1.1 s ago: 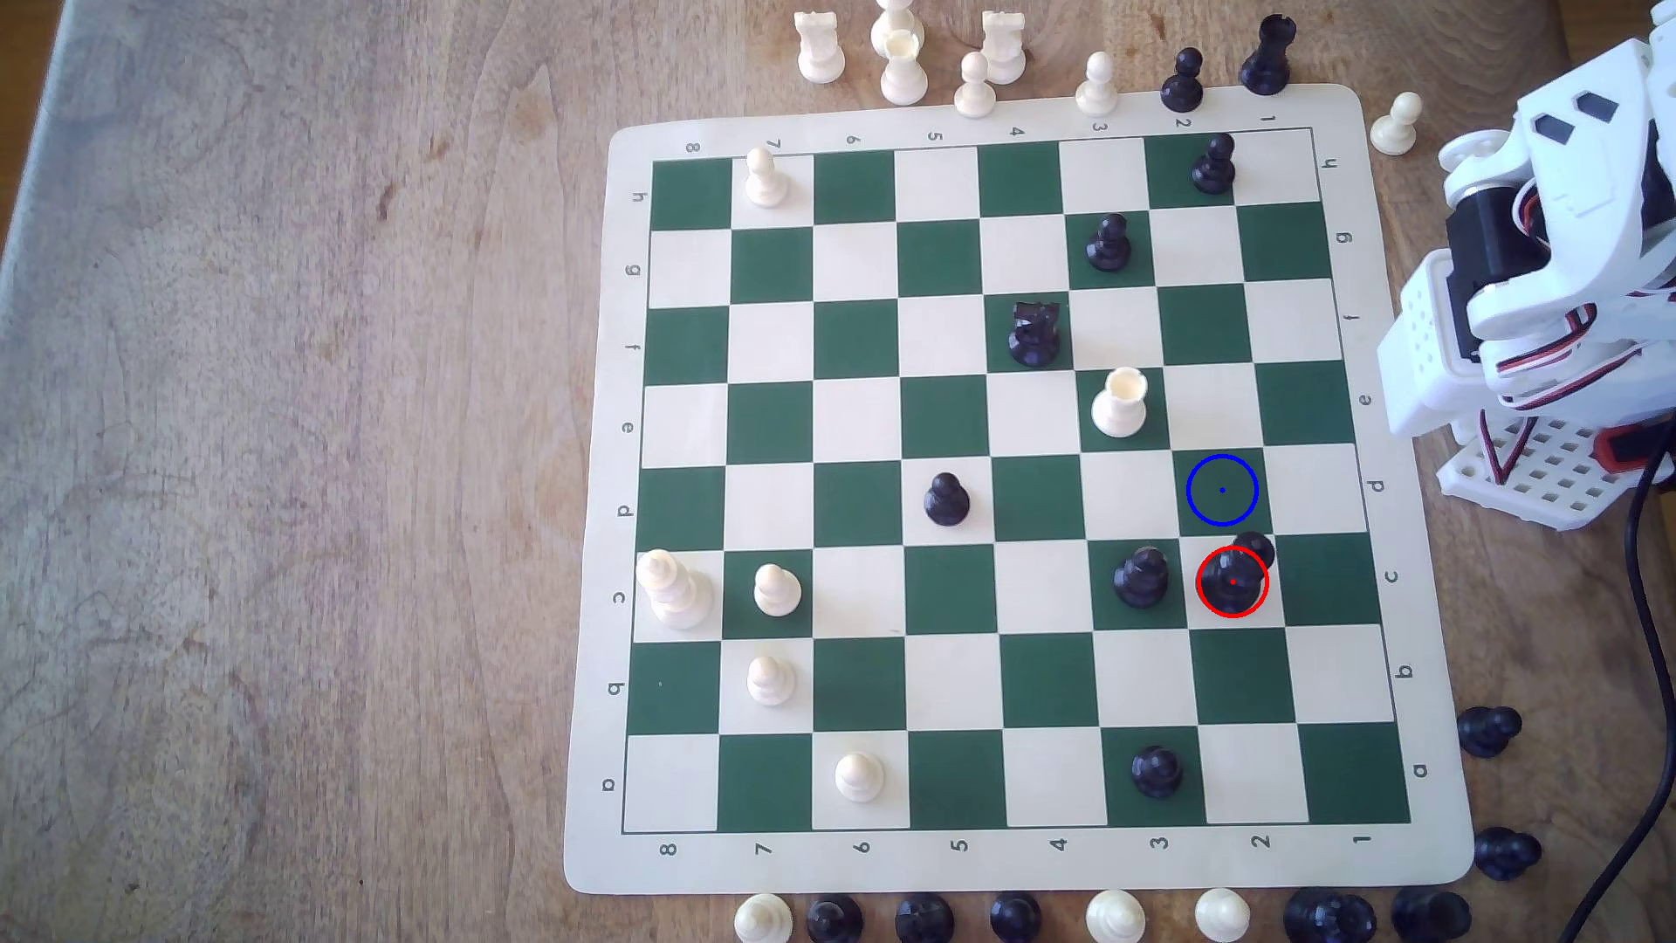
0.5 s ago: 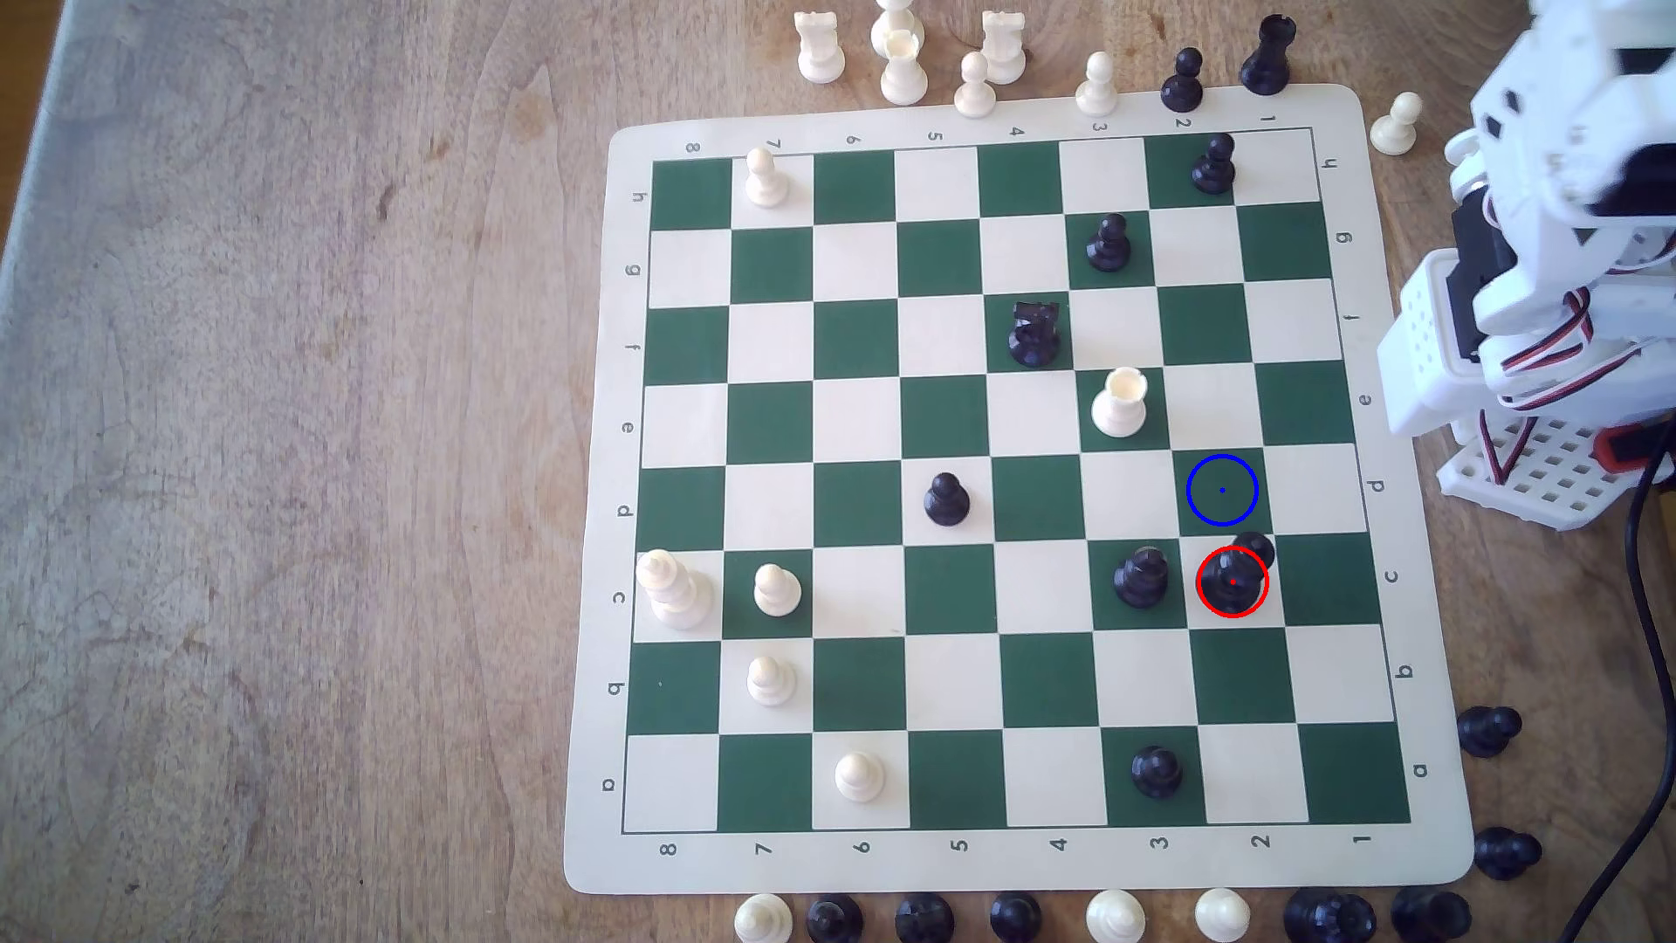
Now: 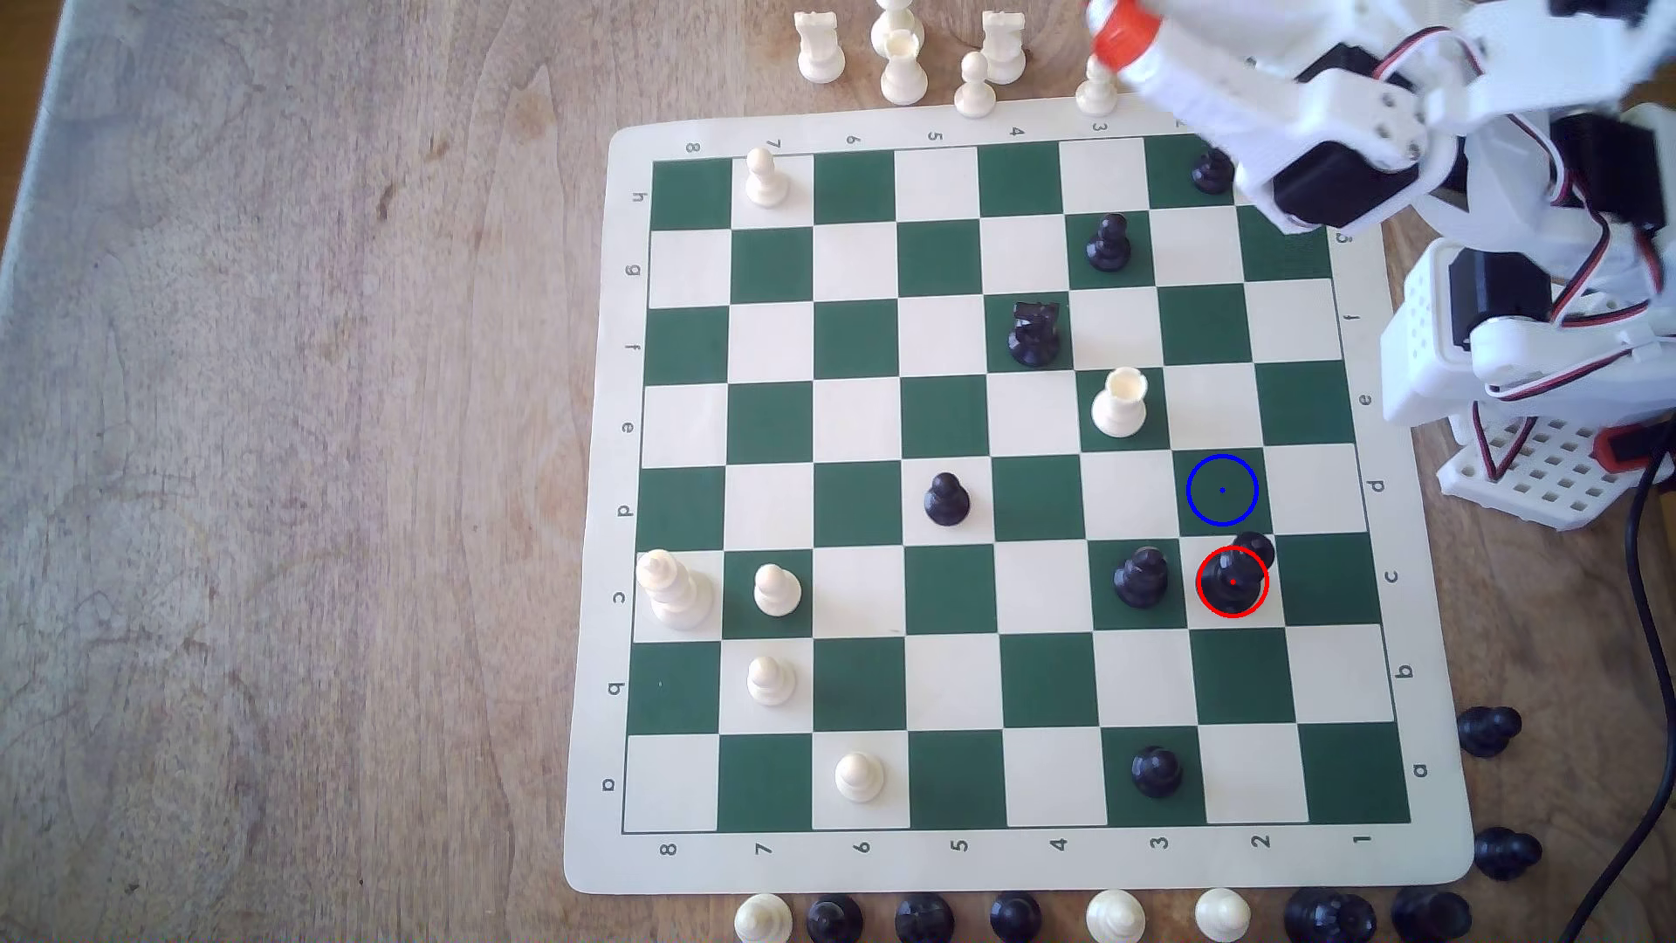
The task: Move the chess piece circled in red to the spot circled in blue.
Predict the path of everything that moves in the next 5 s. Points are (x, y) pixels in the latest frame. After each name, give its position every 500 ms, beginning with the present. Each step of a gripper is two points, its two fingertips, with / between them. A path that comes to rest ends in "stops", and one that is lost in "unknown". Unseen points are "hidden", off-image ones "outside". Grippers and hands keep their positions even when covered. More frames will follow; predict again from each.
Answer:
black chess king: (1236, 574) (1236, 574) (1236, 574) (1236, 574) (1236, 574) (1236, 574) (1236, 574) (1236, 574) (1237, 572) (1237, 559) (1233, 528)
gripper: (1075, 64)/(1075, 64) (1067, 142)/(1069, 118) (1241, 353)/(1219, 302) (1284, 471)/(1254, 432) (1295, 550)/(1266, 520) (1277, 568)/(1239, 529) (1256, 577)/(1222, 541) (1262, 574)/(1232, 543) (1254, 580)/(1235, 560) (1272, 556)/(1255, 537) (1258, 491)/(1244, 471)

